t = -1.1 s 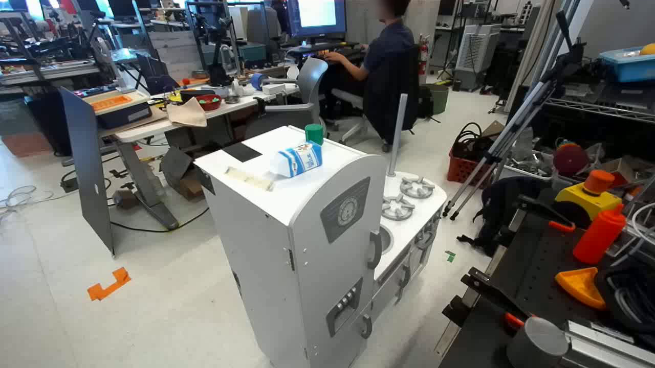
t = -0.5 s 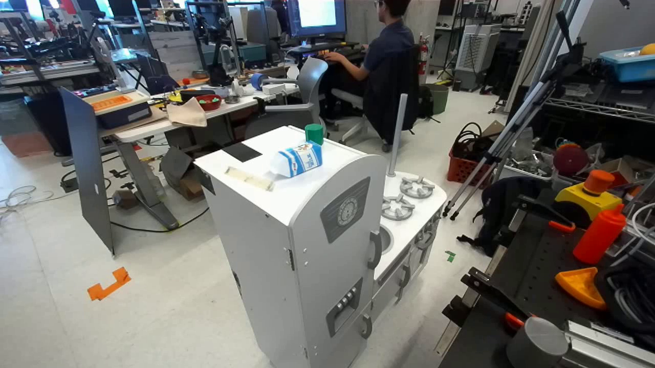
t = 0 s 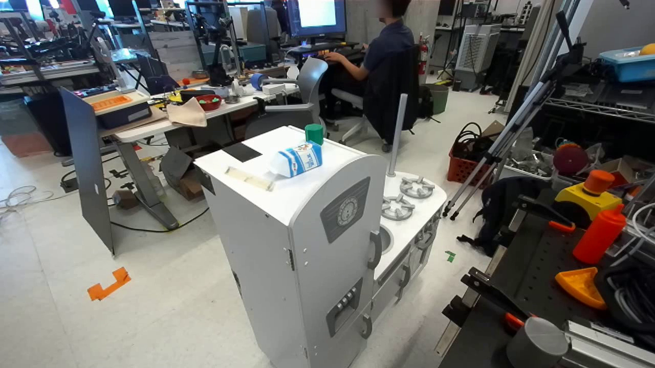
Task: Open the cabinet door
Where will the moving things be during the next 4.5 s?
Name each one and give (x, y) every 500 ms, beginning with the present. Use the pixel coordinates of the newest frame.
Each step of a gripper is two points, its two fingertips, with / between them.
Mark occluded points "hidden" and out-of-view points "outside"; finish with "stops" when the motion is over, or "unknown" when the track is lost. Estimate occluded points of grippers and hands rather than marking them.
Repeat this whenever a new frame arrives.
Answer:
grey toy fridge door: (341, 256) (341, 256) (341, 256) (343, 257) (345, 258) (349, 262) (370, 295) (371, 315) (372, 309) (372, 303)
gripper: outside (504, 39)/(473, 50) (415, 105)/(378, 109) (376, 131)/(337, 136) (374, 152)/(334, 159) (390, 162)/(351, 175) (450, 189)/(419, 218) (428, 186)/(404, 220) (390, 180)/(362, 208) (391, 180)/(363, 208)

